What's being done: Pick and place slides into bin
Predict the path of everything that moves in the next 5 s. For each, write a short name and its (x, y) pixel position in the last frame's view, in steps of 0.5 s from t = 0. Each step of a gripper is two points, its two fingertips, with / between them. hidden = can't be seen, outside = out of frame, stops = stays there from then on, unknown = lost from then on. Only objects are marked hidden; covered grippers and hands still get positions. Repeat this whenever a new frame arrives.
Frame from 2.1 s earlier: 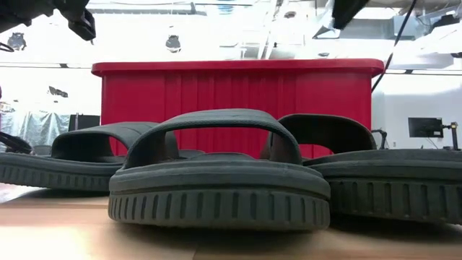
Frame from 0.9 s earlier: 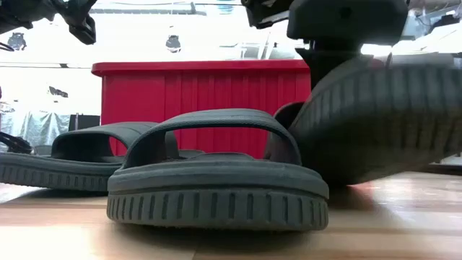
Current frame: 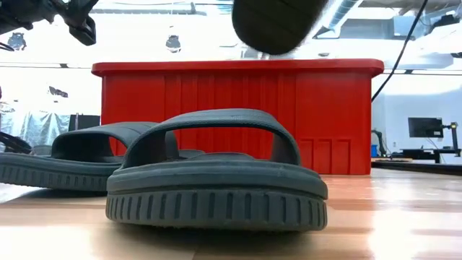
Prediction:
black slide sandal: (282, 10) (259, 11) (271, 25) hidden hidden hidden hidden hidden hidden hidden hidden
robot's left gripper: outside outside (114, 4)/outside (115, 7)/outside (115, 7)/outside (115, 8)/outside (116, 10)/outside (117, 16)/outside (117, 16)/outside (117, 15)/outside outside
robot's right gripper: outside outside (287, 44)/(287, 44) (303, 86)/(303, 86) (306, 111)/(306, 111) (304, 122)/(304, 122) (299, 124)/(299, 124) (299, 124)/(299, 124) (300, 126)/(300, 124) (300, 122)/(299, 120) (265, 56)/(267, 57)

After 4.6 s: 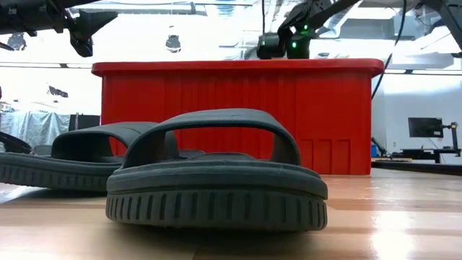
robot's left gripper: (117, 13)/outside outside outside outside outside outside outside outside outside outside outside
robot's right gripper: (296, 115)/(295, 113) (257, 29)/(259, 31) outside outside outside outside outside outside outside outside outside

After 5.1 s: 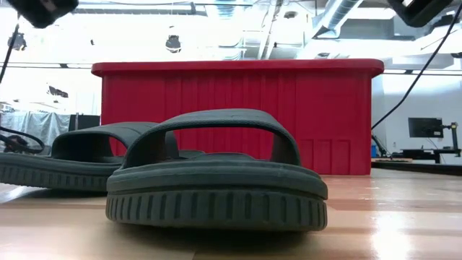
black slide sandal: (90, 159) (90, 159) (90, 159) (90, 159) (91, 159) (136, 158) (124, 158) (113, 158) (108, 158) (108, 158) (108, 154)
black slide sandal: (217, 172) (217, 172) (217, 172) (217, 172) (217, 172) (196, 173) (207, 174) (217, 175) (222, 176) stops
robot's left gripper: outside (94, 49)/(84, 15) (117, 78)/(95, 62) (134, 109)/(115, 105) (119, 130)/(93, 125) (161, 106)/(143, 107) (189, 118)/(176, 126) (119, 150)/(88, 153) (141, 106)/(126, 116) (114, 131)/(104, 136) (73, 152)/(70, 158)

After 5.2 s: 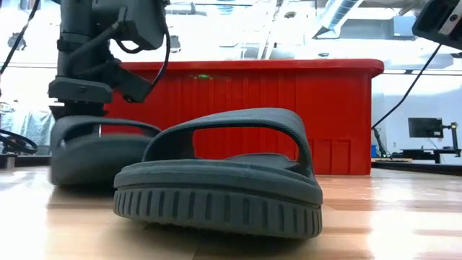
black slide sandal: (108, 152) (88, 147) (70, 153) (61, 163) (58, 159) (52, 155) (53, 154) (53, 156) stops
robot's left gripper: (77, 154)/(76, 159) (94, 158)/(95, 161) (91, 170)/(91, 170) (101, 133)/(101, 133) (96, 112)/(96, 112) (60, 110)/(60, 110) (81, 107)/(81, 107) (81, 107)/(82, 106) (80, 129)/(72, 132) (129, 113)/(125, 117) (140, 122)/(140, 122)

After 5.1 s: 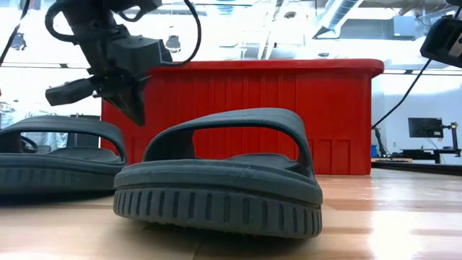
black slide sandal: (52, 158) (54, 157) (61, 154) (65, 159) (63, 166) (61, 173) (61, 173) (61, 173) (70, 176) (80, 176) (76, 150)
black slide sandal: (222, 176) (222, 176) (247, 176) (326, 177) (329, 176) (333, 176) (333, 176) (333, 176) (335, 176) stops
robot's left gripper: (141, 124)/(141, 124) (129, 145)/(129, 145) (86, 161)/(86, 161) outside outside outside (72, 100)/(40, 102) (70, 84)/(18, 89) (84, 112)/(35, 126) (99, 96)/(66, 106) (112, 103)/(112, 104)

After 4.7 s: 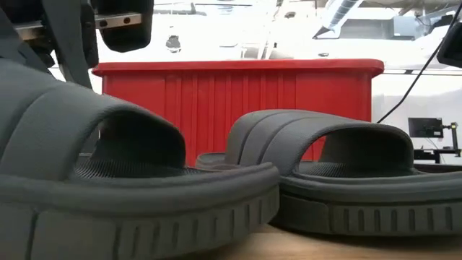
black slide sandal: (83, 176) (72, 134) (110, 65) (191, 0) (220, 0) (191, 36) (186, 64) hidden hidden hidden hidden
robot's left gripper: (90, 109)/(82, 112) (95, 101)/(94, 101) (105, 7)/(105, 7) outside outside (189, 28)/(189, 28) (188, 61)/(188, 61) (178, 101)/(178, 101) (172, 115)/(172, 115) (177, 115)/(178, 117) (178, 109)/(180, 112)
robot's right gripper: outside outside outside outside outside (431, 51)/(425, 63) (375, 109)/(376, 115) (363, 118)/(365, 123) stops

